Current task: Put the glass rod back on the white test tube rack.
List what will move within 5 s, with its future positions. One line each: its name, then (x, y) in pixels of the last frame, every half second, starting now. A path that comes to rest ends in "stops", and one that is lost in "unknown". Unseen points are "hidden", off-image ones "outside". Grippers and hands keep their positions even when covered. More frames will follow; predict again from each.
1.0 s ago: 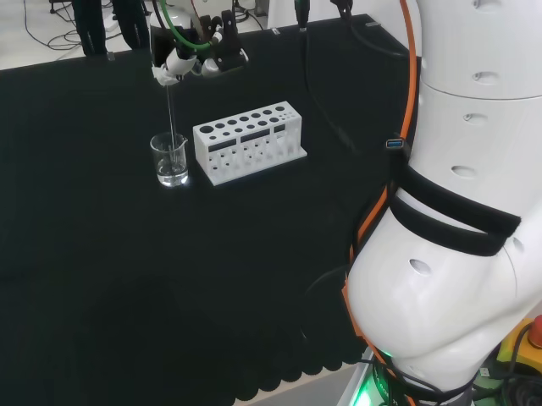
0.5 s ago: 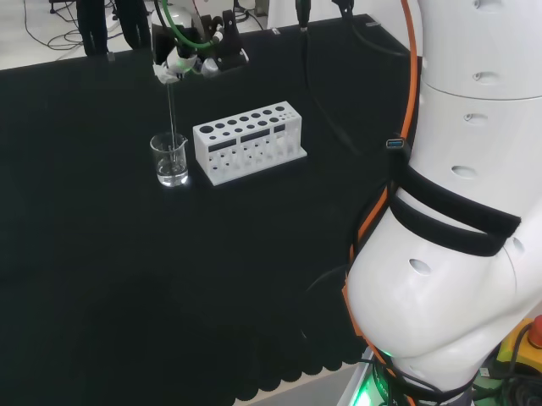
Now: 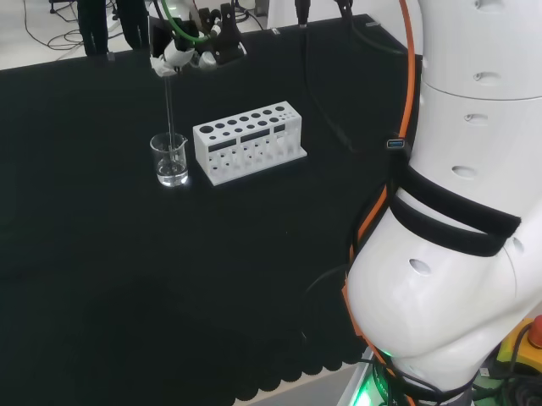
glass rod: (169, 108) (177, 93) (185, 78) (196, 64) (221, 53) (245, 47) (260, 47) (269, 49) (279, 51) (282, 55) (282, 60)
robot's hand: (167, 63) (167, 46) (175, 30) (206, 13) (222, 5) outside (267, 0) (280, 5) (285, 4) (283, 8) (282, 15)

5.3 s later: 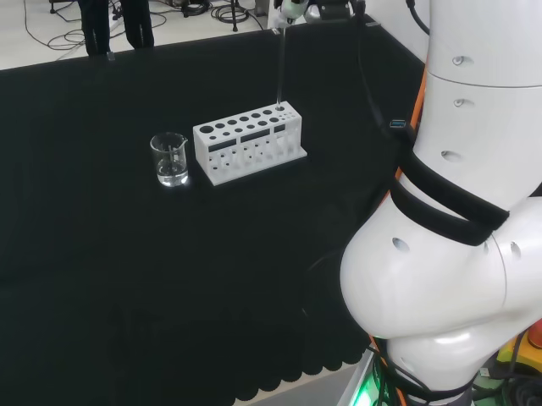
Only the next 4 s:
glass rod: (281, 63) (278, 76) (276, 85) (278, 90) stops
robot's hand: (284, 16) (278, 32) (273, 44) (278, 49) (277, 52) (289, 55) (290, 50) (298, 37) (306, 28)

